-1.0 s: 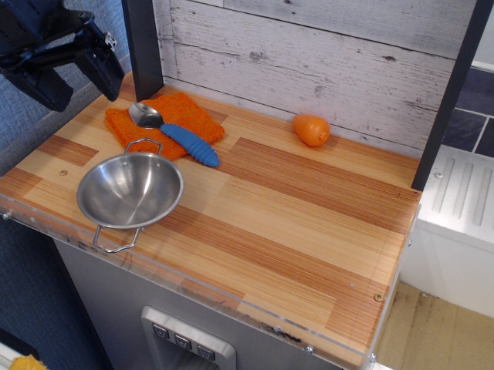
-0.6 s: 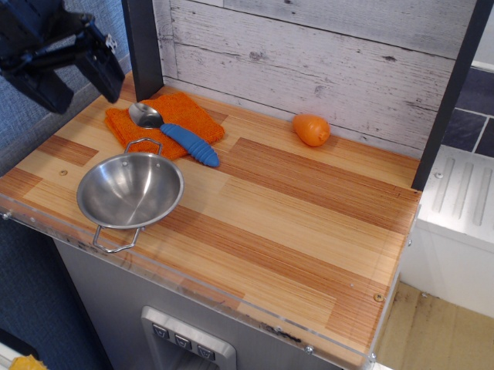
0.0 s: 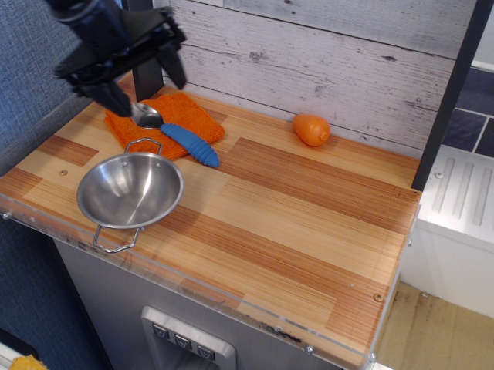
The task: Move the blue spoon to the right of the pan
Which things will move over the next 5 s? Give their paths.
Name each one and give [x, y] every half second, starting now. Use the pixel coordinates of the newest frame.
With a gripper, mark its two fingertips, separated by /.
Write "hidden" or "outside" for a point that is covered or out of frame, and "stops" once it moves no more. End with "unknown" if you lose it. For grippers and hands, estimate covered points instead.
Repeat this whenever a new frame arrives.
blue-handled spoon: [175, 135] [175, 135] [175, 135] [175, 135] [175, 135] [177, 136] [177, 122] [173, 87] [205, 62] [260, 85] [278, 143]
black robot gripper: [126, 116]/[182, 88] [163, 118]/[210, 85] [174, 133]/[215, 99] [183, 150]/[223, 118] [189, 163]/[227, 133] [194, 167]/[223, 145] [196, 155]/[219, 138] [192, 121]/[216, 105] [222, 103]/[250, 86] [259, 132]/[297, 120] [257, 189]/[296, 188]

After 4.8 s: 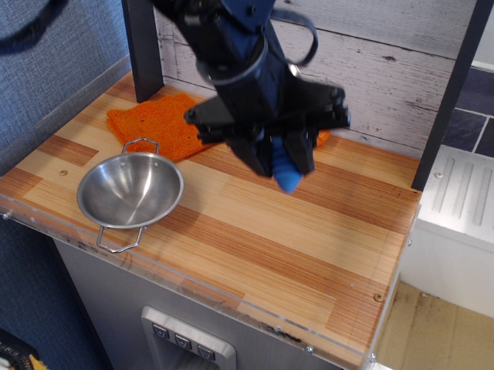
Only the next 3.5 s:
blue-handled spoon: [283, 129] [270, 164] [257, 191] [245, 203] [244, 207] stops
black robot gripper: [265, 176]/[306, 173] [245, 209]/[280, 212] [229, 231]/[259, 239] [218, 240]/[246, 248] [216, 242]/[244, 251] [213, 242]/[247, 251] [200, 225]/[256, 236] [194, 192]/[257, 203]

